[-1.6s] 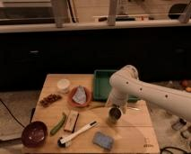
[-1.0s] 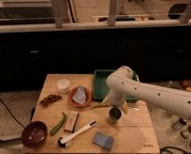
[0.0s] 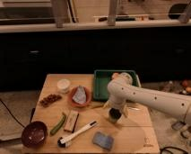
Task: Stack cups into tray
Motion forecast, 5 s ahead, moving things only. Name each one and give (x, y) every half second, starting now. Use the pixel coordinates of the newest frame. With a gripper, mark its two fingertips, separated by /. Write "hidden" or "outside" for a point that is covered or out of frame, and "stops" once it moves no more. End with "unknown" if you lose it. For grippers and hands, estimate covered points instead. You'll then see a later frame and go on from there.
dark green cup: (115, 115) (114, 114) (114, 112) (114, 110) (114, 109) (113, 107) (113, 106) (113, 104) (112, 102) (112, 100) (112, 99)
robot's right gripper: (125, 117)/(105, 110) (120, 118)/(109, 114) (115, 116)/(113, 116) (116, 114)/(114, 113) (117, 110)/(116, 110) (117, 109)/(112, 107) (114, 106)/(112, 106) (114, 104)/(112, 103) (113, 101)/(112, 101) (113, 99)/(112, 99) (113, 99)/(112, 98)

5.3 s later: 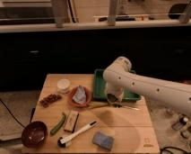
dark green cup: (113, 99) (115, 95) (116, 87) (116, 82) (116, 82) (117, 84) (117, 85) (116, 86) stops
robot's right gripper: (114, 98)/(112, 97) (116, 95)/(115, 94) (118, 88)/(116, 87) (117, 82)/(116, 81) (117, 83)/(116, 83) (117, 86)/(116, 85) (122, 89)/(112, 84) (125, 90)/(109, 82) (125, 90)/(109, 83) (125, 89)/(109, 81) (127, 87)/(109, 78)

